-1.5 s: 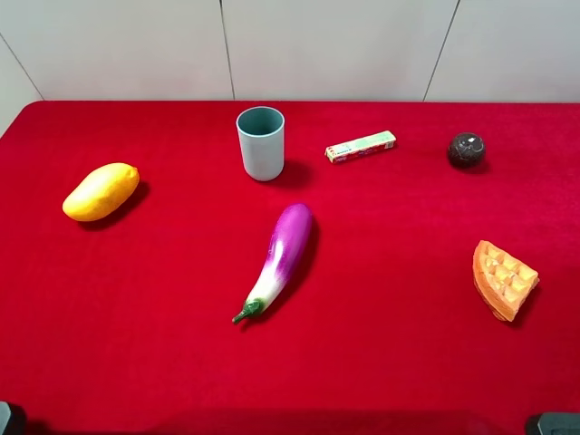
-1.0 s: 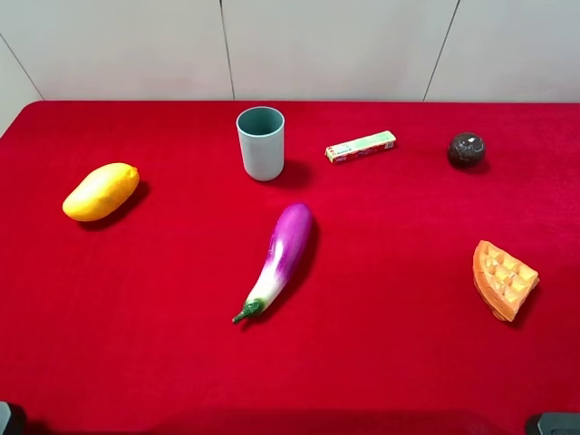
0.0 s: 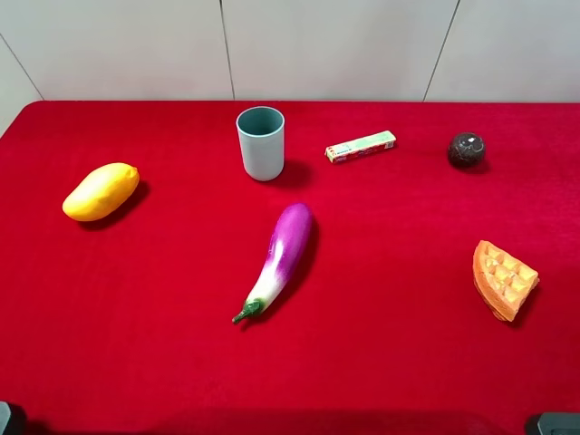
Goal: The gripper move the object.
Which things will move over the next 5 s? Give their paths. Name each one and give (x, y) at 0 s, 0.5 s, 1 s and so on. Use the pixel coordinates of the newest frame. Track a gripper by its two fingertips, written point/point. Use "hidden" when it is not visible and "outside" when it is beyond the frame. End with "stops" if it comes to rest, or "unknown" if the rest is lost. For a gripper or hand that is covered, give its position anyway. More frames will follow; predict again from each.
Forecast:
dark round patterned ball: (466, 150) (466, 150) (466, 150) (466, 150) (466, 150) (466, 150) (466, 150) (466, 150) (466, 150) (468, 150) (474, 132)
black robot gripper: outside outside outside (477, 80)/(552, 78) (466, 116)/(532, 117) (456, 129)/(516, 136) (446, 135)/(503, 143) (440, 148)/(496, 156) (439, 156)/(490, 164) (447, 158)/(482, 162) (451, 140)/(488, 146)

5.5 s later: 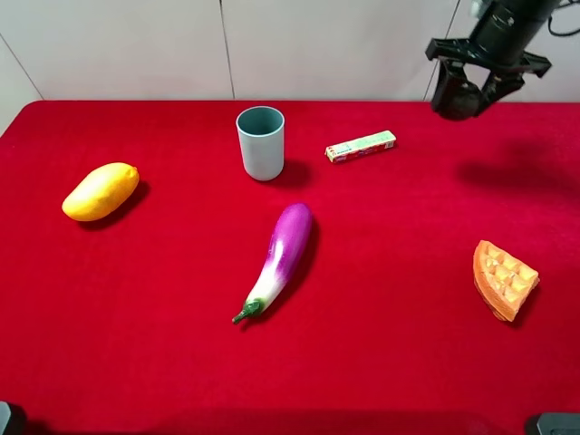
dark round patterned ball: (459, 100) (422, 76) (379, 120) (344, 176) (346, 215) (344, 226) (342, 234) (340, 242) (339, 246) stops
black robot gripper: (435, 109)/(475, 115) (395, 89)/(441, 90) (351, 138)/(397, 132) (320, 200)/(364, 182) (326, 239)/(364, 216) (326, 249)/(362, 225) (324, 257)/(360, 232) (323, 264)/(357, 238) (321, 271)/(362, 240) (326, 264)/(374, 229) (345, 240)/(403, 203)

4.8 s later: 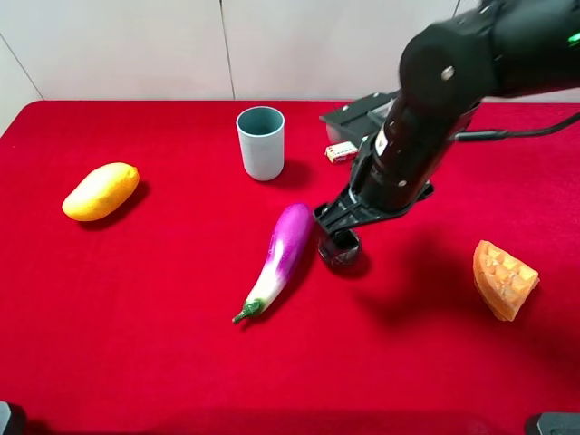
black robot gripper: (330, 252)/(380, 218) (362, 227)/(428, 185) (429, 240)/(522, 192) (530, 218)/(578, 169) outside outside outside outside outside outside outside

